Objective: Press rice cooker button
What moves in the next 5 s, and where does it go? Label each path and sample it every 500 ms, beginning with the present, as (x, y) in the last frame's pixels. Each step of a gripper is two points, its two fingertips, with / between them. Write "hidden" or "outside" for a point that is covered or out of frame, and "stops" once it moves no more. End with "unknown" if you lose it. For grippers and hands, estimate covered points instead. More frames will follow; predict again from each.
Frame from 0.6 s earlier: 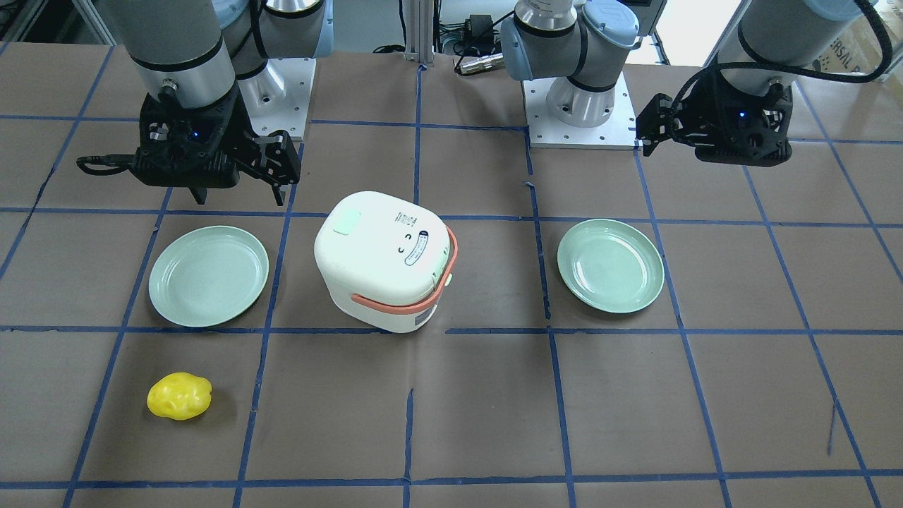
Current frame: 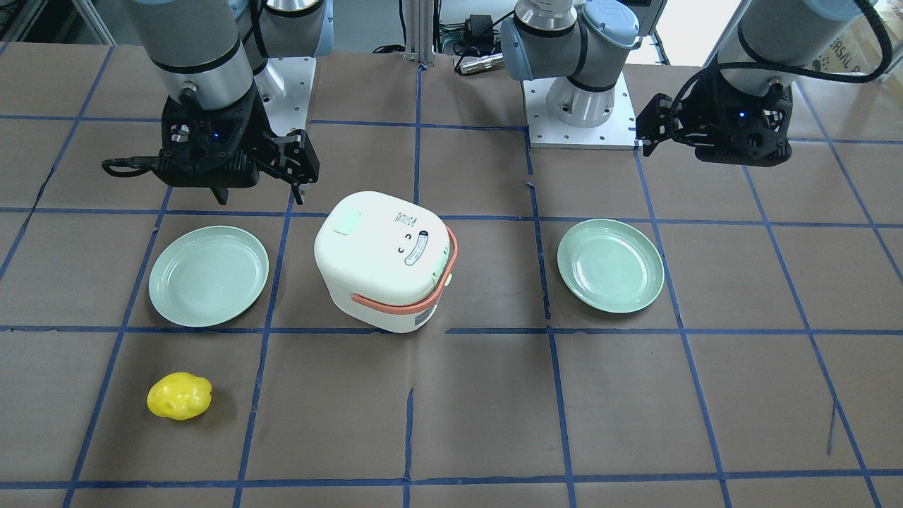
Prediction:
robot's right gripper: (297, 199)/(226, 200) (333, 205)/(273, 206) (339, 207)/(325, 207) (343, 209)/(337, 209) (345, 216)/(338, 216) (344, 217)/(340, 217) (344, 218)/(341, 218) (345, 224)/(342, 224) (342, 223)/(337, 223) (324, 217)/(282, 217) (293, 198)/(222, 202)

